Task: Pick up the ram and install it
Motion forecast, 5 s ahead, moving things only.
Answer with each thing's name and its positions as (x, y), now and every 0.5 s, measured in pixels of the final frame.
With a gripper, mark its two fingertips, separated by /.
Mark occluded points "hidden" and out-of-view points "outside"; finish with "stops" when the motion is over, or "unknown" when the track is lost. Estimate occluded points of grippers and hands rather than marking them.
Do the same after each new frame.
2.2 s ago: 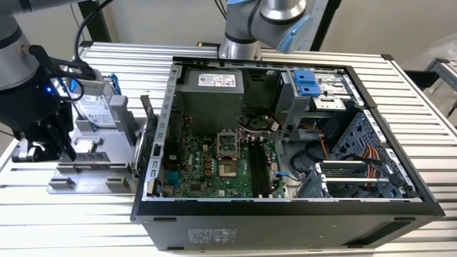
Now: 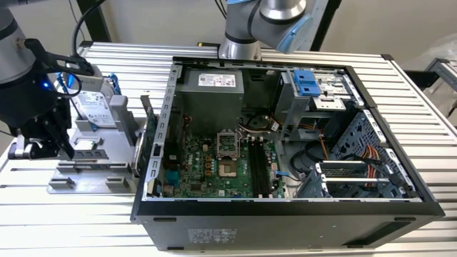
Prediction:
RAM stick: (66, 155) (66, 154) (66, 153) (65, 152) (64, 151) (63, 150) (63, 149) (62, 148) stops
gripper: (67, 155)/(67, 155) (67, 155)/(67, 155) (66, 154)/(66, 154) (65, 154)/(65, 154) (65, 152)/(65, 152) (64, 151)/(64, 151) (63, 151)/(63, 151) (62, 150)/(62, 150) stops

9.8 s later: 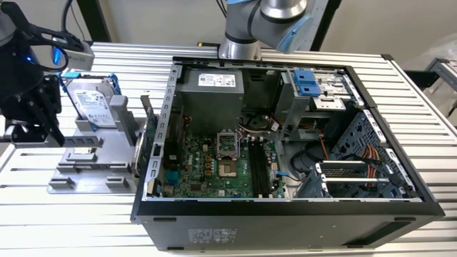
RAM stick: (56, 142) (56, 142) (55, 141) (55, 141) (55, 140) (55, 139) (54, 139) (53, 138) (52, 137) stops

